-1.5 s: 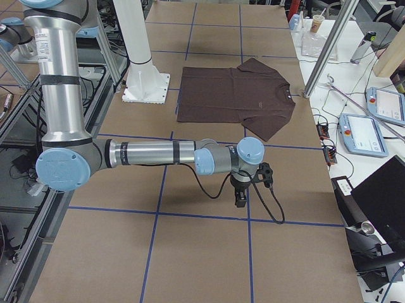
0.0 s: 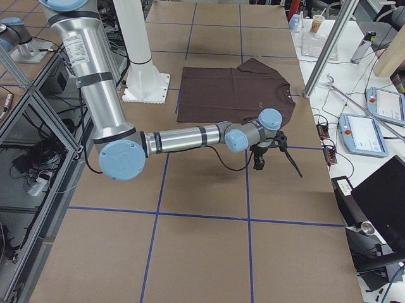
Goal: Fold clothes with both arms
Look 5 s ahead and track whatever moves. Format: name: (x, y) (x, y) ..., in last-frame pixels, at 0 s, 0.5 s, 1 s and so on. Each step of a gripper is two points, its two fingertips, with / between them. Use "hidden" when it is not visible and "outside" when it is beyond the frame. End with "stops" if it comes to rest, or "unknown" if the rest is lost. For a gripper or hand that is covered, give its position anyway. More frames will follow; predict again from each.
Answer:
robot's right gripper: (251, 151)/(255, 168) (263, 134)/(265, 148) (269, 131)/(268, 142) (267, 133)/(266, 140) (267, 135)/(266, 142) (267, 138)/(266, 141) (267, 136)/(266, 143) (266, 137)/(265, 143) (265, 139)/(265, 141) (266, 126)/(266, 126) (262, 107)/(262, 107)

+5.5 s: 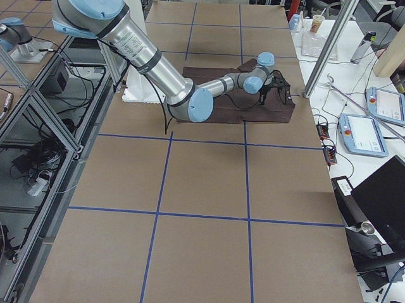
robot's left gripper: outside (236, 3)/(233, 5) (241, 13)/(239, 15) (248, 32)/(248, 36) (251, 46)/(253, 51) (251, 54)/(253, 58) (252, 57)/(253, 60) stops
robot's right gripper: (263, 102)/(262, 104) (266, 93)/(262, 104) (260, 93)/(256, 107) (250, 103)/(247, 119) (245, 108)/(243, 125) stops

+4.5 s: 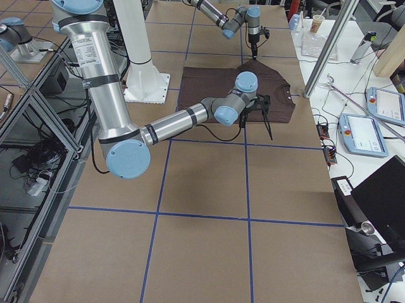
robot's left gripper: (253, 58)/(253, 61) (253, 59)/(253, 61) (254, 60)/(254, 60) (256, 60)/(256, 60) (252, 70)/(252, 70) (250, 79)/(250, 79) (253, 79)/(253, 80) (251, 79)/(253, 80) (241, 65)/(243, 66) (231, 56)/(233, 57) (229, 57)/(232, 58)
robot's right gripper: (246, 109)/(243, 125) (245, 109)/(242, 125) (245, 109)/(242, 125) (245, 109)/(242, 125) (245, 110)/(242, 126) (245, 111)/(242, 127) (244, 110)/(241, 126) (239, 103)/(235, 118) (213, 102)/(208, 116) (190, 103)/(183, 115) (180, 109)/(173, 119)

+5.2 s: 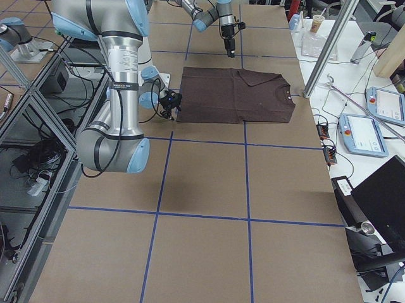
robot's left gripper: (229, 57)/(232, 58) (229, 58)/(232, 59) (229, 58)/(232, 59) (228, 57)/(231, 57) (207, 61)/(211, 63) (194, 63)/(197, 67) (187, 64)/(190, 68) (183, 65)/(185, 69) stops
robot's right gripper: (180, 111)/(173, 120) (182, 116)/(176, 124) (181, 119)/(178, 122) (179, 118)/(179, 119) (179, 113)/(179, 113) stops

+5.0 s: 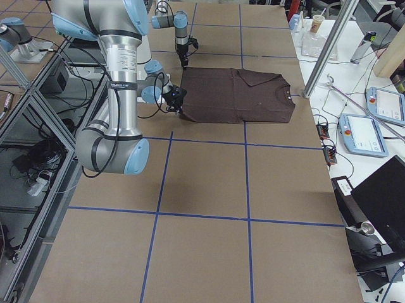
dark brown T-shirt: (235, 96) (235, 96) (234, 96) (227, 94) (226, 94) (234, 95) (240, 96) (242, 95) stops
robot's left gripper: (183, 67)/(184, 70) (185, 67)/(185, 68) (185, 66)/(185, 66) (176, 58)/(176, 58) (177, 53)/(177, 53) (205, 56)/(205, 56) (230, 55)/(230, 55) (246, 60)/(246, 60) (251, 61)/(251, 61) stops
robot's right gripper: (181, 113)/(181, 113) (181, 113)/(181, 114) (181, 111)/(181, 112) (172, 103)/(172, 103) (172, 93)/(172, 94) (199, 97)/(199, 97) (233, 104)/(233, 104) (252, 111)/(252, 111) (261, 115)/(260, 115) (264, 115)/(264, 115) (266, 115)/(265, 116)

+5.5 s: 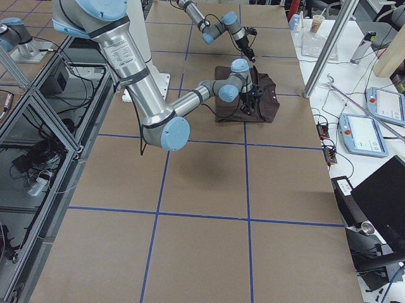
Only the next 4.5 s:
dark brown T-shirt: (245, 95) (245, 95) (245, 95) (239, 96) (229, 99) (219, 102) (208, 104) (201, 105) stops
robot's left gripper: (251, 61)/(253, 62) (250, 61)/(253, 62) (250, 61)/(253, 62) (250, 61)/(253, 62) (250, 60)/(253, 62) (250, 59)/(253, 60) (246, 58)/(249, 58) (227, 60)/(229, 60) (210, 64)/(215, 66) (207, 69)/(212, 72)
robot's right gripper: (254, 109)/(250, 115) (231, 111)/(226, 118) (225, 115)/(220, 122) (223, 117)/(218, 122) (218, 118)/(218, 119) (193, 107)/(192, 107) (158, 95)/(157, 96) (170, 87)/(163, 95) (199, 81)/(188, 93) (204, 85)/(194, 96)

